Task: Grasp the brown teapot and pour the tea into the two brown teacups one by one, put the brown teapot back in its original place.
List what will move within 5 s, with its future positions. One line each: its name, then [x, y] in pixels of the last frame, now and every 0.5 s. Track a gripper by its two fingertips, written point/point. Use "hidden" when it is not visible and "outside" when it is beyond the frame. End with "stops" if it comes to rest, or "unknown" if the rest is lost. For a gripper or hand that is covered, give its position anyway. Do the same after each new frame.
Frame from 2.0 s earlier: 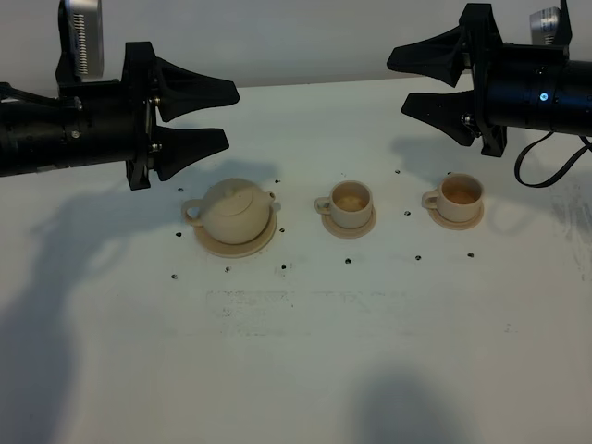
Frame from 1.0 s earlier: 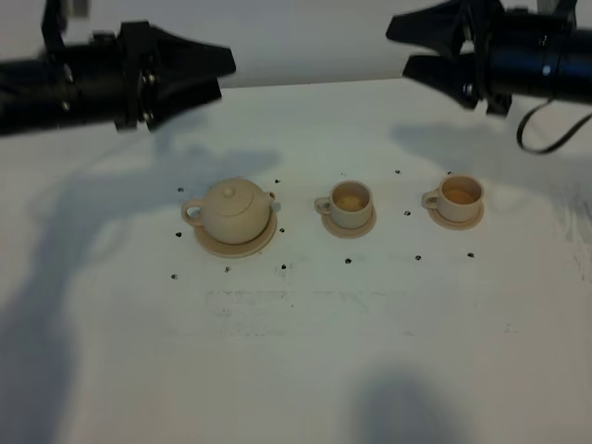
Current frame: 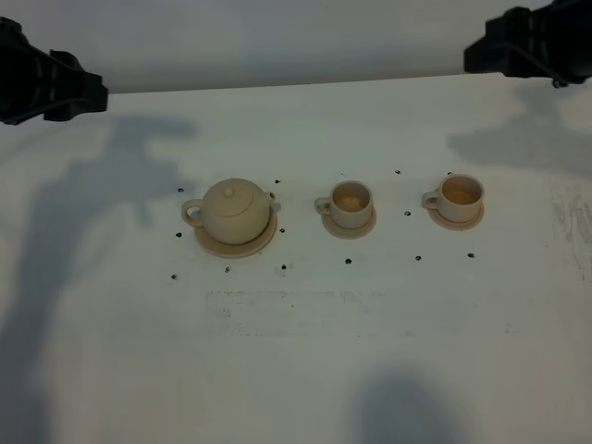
left gripper: [102, 83]/[106, 102] [89, 110]/[93, 128] [83, 185]/[83, 199] [107, 213]/[104, 233] [100, 216]/[104, 236] [91, 205]/[97, 229] [98, 214]/[106, 237] [102, 206]/[115, 235] [111, 203]/[124, 232] [110, 199]/[122, 228] [118, 187]/[126, 218]
right gripper: [465, 54]/[466, 68] [555, 60]/[558, 76] outside outside outside outside outside outside outside outside outside

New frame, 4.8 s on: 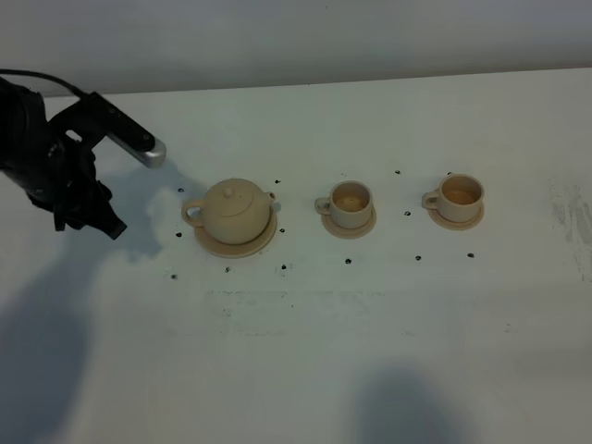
left gripper: [111, 196]/[120, 228] [133, 168]/[140, 196] [157, 167]/[163, 191] [168, 170]/[175, 195] [175, 178]/[182, 204] [181, 188]/[185, 215] [190, 187]/[194, 213] [195, 188]/[198, 213] [196, 188]/[199, 213] stops

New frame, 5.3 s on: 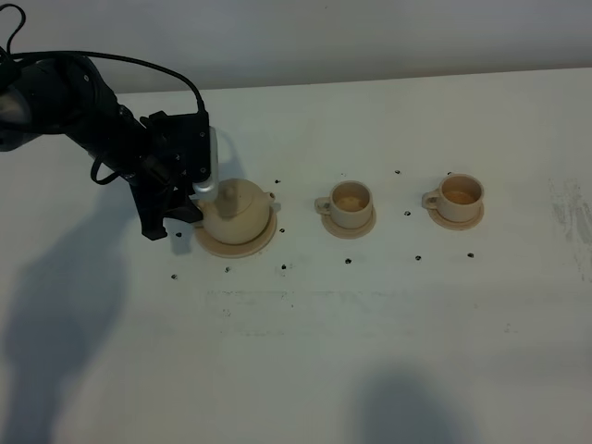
brown teapot: [232, 211] [232, 211] [233, 209] [253, 177] [273, 148] [296, 159] [298, 154] [301, 155] [307, 153] stops
left gripper: [199, 193]/[202, 216] [199, 204]/[201, 215] [198, 201]/[200, 211] [217, 171]/[218, 181] [234, 141]/[235, 150] [257, 149]/[256, 158] [261, 139]/[260, 148] [266, 136]/[264, 146] [273, 131]/[270, 140] [276, 128]/[273, 137] [278, 127]/[276, 137]

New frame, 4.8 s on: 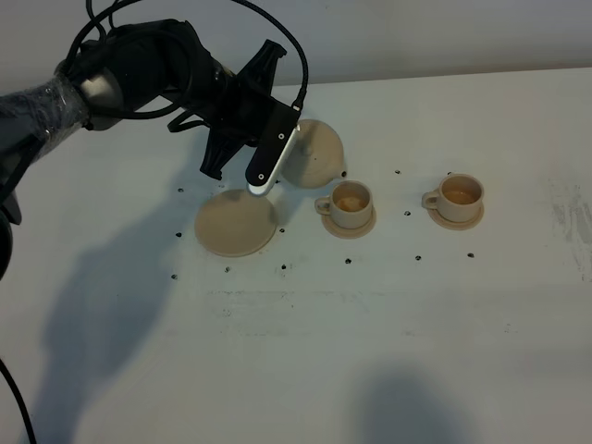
left gripper: [278, 129]/[276, 138] [279, 125]/[276, 134] [286, 131]/[283, 140] [283, 135]/[280, 144] [282, 135]/[279, 144] [280, 132]/[277, 141] [283, 131]/[280, 140] [286, 129]/[283, 138] [288, 128]/[285, 137] stops

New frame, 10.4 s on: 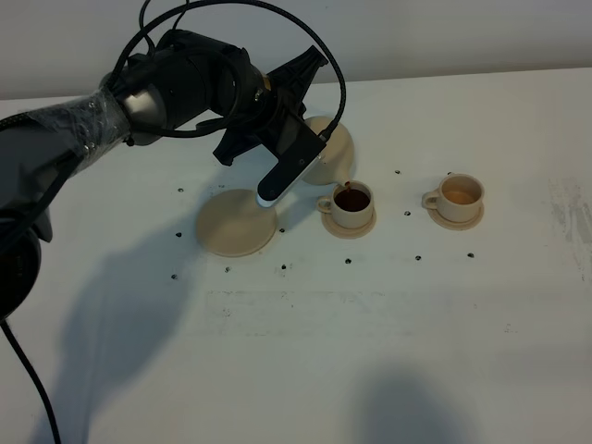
brown teapot: [320, 151] [320, 151] [320, 151] [320, 151] [323, 153] [316, 153] [308, 155] [310, 148] [318, 166] [319, 202] [309, 239]
left gripper: [299, 122]/[295, 131] [299, 122]/[295, 131] [299, 122]/[295, 131] [299, 122]/[295, 131] [301, 124]/[297, 133] [290, 127]/[287, 137] [275, 135]/[273, 144] [272, 138]/[273, 147] [279, 166]/[282, 174] [281, 210]/[286, 218] [272, 252]/[278, 259]

